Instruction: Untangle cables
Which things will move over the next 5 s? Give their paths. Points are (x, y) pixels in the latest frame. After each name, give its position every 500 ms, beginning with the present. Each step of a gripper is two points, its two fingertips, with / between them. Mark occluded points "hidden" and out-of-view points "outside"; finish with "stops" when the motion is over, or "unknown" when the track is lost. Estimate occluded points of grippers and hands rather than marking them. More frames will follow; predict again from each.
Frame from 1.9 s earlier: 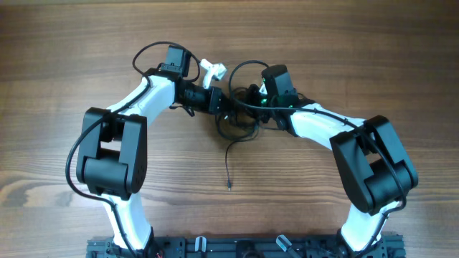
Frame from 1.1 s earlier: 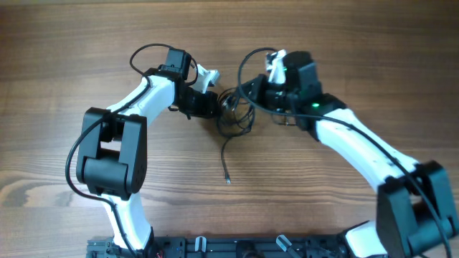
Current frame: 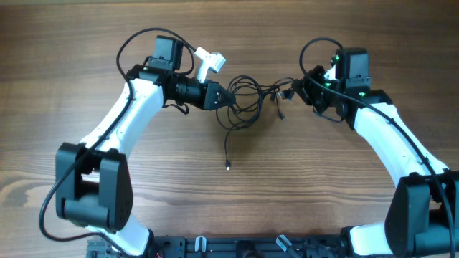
tangled black cables: (248, 104) (253, 90) (222, 125) (191, 160) (185, 167) (185, 167) (185, 167) (183, 168) (185, 167) (193, 159) (207, 134)
robot's left gripper: (234, 100)/(234, 100) (238, 80)/(238, 80) (231, 54)/(232, 55) (197, 103)/(217, 98) (168, 148)/(182, 144) (174, 155)/(175, 155) (177, 156)/(189, 154) (171, 154)/(187, 152) (173, 170)/(182, 168) (198, 154)/(198, 154) (211, 115)/(211, 115)
robot's right gripper: (294, 85)/(295, 85) (304, 90)/(305, 91) (307, 86)/(326, 99) (305, 88)/(330, 105) (301, 91)/(326, 107) (282, 97)/(307, 108) (275, 101)/(300, 113) (274, 103)/(300, 115) (274, 106)/(300, 119) (267, 113)/(287, 118) (260, 119)/(271, 118)

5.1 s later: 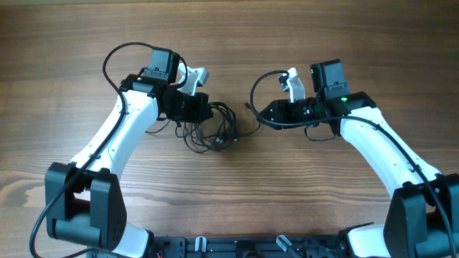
tangled black cables: (209, 129) (201, 137) (199, 137) (198, 137) (197, 137) (195, 137) (195, 135) (196, 131) (201, 129) (214, 124) (260, 96)
robot's left gripper: (211, 114)/(211, 114) (199, 123)/(199, 123) (195, 123)/(196, 123) (195, 124)/(195, 124) (195, 123)/(195, 123) (195, 123)/(195, 123) (195, 122)/(195, 122) (195, 123)/(195, 123) (195, 123)/(195, 123) (192, 121)/(192, 121) (110, 102)/(110, 101)
robot's right gripper: (257, 118)/(269, 116) (235, 114)/(250, 109) (226, 127)/(236, 124) (227, 127)/(237, 123) (226, 128)/(236, 124) (223, 127)/(233, 122) (216, 128)/(224, 123) (226, 116)/(233, 112) (222, 112)/(225, 110) (247, 104)/(247, 103) (348, 81)/(348, 81)

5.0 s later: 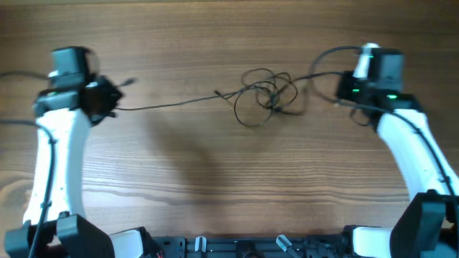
tangled black cables: (260, 96) (223, 117) (202, 129) stops
robot's left gripper: (110, 102)/(110, 101) (53, 125)/(53, 125) (56, 122)/(56, 122) (121, 106)/(131, 94) (144, 104)/(165, 89) (167, 119)/(189, 108) (121, 75)/(155, 63) (133, 67)/(150, 63) (170, 109)/(188, 104) (176, 109)/(189, 106) (176, 109)/(189, 106)
robot's right gripper: (348, 81)/(348, 81) (413, 94)/(413, 94) (429, 101)/(430, 104) (340, 87)/(344, 89) (275, 104)/(286, 107) (256, 110)/(268, 111) (254, 108)/(267, 110) (254, 108)/(267, 111) (254, 108)/(266, 112) (242, 115)/(252, 119) (236, 113)/(246, 119)

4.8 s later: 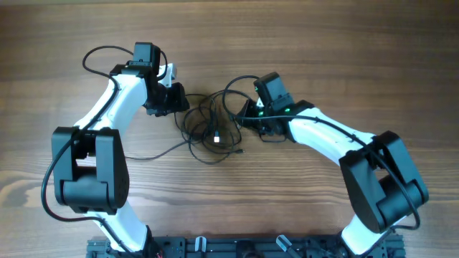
tangled black cables: (203, 128) (203, 128) (205, 127) (207, 126) (201, 87) (255, 118) (255, 118) (255, 118) (255, 118) (250, 115) (247, 113)
robot's left gripper: (176, 109)/(189, 106) (176, 109)/(189, 106) (176, 109)/(188, 106) (178, 105)/(178, 105) (110, 60)/(110, 60) (75, 82)/(75, 82) (141, 91)/(162, 73) (219, 108)/(246, 99) (255, 116)/(266, 114) (248, 116)/(248, 116) (239, 106)/(255, 103)
robot's right gripper: (237, 118)/(246, 122) (244, 109)/(253, 114) (258, 105)/(258, 105) (280, 98)/(280, 98) (325, 89)/(325, 89) (368, 90)/(368, 90) (356, 92)/(356, 92) (355, 93)/(355, 93) stops

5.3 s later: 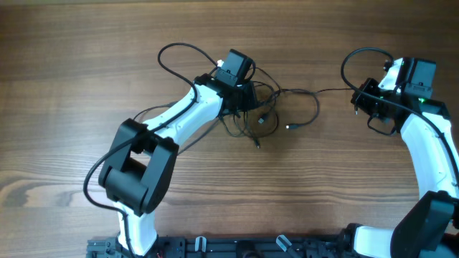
tangled black cables: (247, 113) (236, 105) (228, 105) (222, 108) (225, 112) (226, 116) stops
robot's left gripper: (240, 103)/(255, 99) (227, 98)/(227, 98) (164, 79)/(164, 79) (122, 94)/(122, 94) (108, 97)/(108, 97) (83, 109)/(83, 109) (105, 105)/(115, 94) (123, 97)/(149, 75) (130, 93)/(156, 72) stops
robot's right gripper: (354, 95)/(355, 95) (355, 95)/(356, 95) (357, 95)/(357, 96) (364, 97)/(364, 97) (376, 107)/(376, 107) (373, 113)/(373, 113) (339, 97)/(362, 112) (338, 87)/(363, 102) stops

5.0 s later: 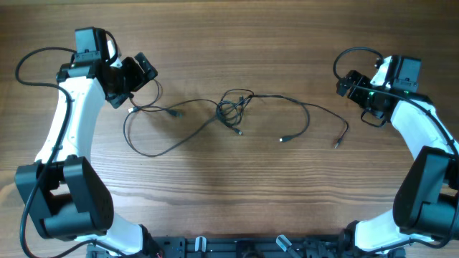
robot's right gripper: (339, 84)/(364, 99) (339, 84)/(364, 99) (340, 81)/(363, 101) (318, 68)/(324, 77) (244, 93)/(249, 93) (211, 118)/(217, 114) (209, 120)/(219, 111) (205, 127)/(220, 113) (214, 127)/(219, 123) (221, 125)/(225, 120) (222, 124)/(226, 120)

